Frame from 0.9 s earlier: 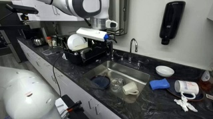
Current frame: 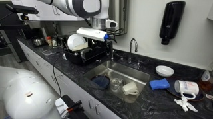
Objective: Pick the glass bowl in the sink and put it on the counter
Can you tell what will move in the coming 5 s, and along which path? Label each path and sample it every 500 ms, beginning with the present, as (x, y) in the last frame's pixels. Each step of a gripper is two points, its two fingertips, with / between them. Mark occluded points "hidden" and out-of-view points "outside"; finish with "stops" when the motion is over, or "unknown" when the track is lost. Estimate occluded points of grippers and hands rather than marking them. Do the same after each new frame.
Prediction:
gripper: (107, 57)/(95, 54) (107, 57)/(95, 54) (107, 57)/(95, 54) (109, 63)/(99, 58) (116, 70)/(107, 65) (116, 74)/(109, 69) (115, 77)/(108, 73) (114, 78)/(108, 73) (116, 83)/(112, 77) (119, 87)/(116, 81) (119, 87)/(117, 82)

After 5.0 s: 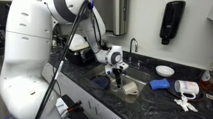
clear glass bowl: (117, 85) (117, 85) (117, 84) (119, 84) (122, 83) (130, 83) (133, 81) (138, 86) (142, 93) (145, 95) (148, 96)
gripper: (119, 87)/(117, 82) (119, 88)/(118, 86) (118, 88)/(118, 87) (119, 86)/(119, 86) (123, 85)/(123, 85) (130, 87)/(130, 87) (134, 83)/(134, 83) (138, 86)/(138, 86) (141, 95)/(141, 95) (144, 97)/(144, 97) (146, 99)/(148, 98)

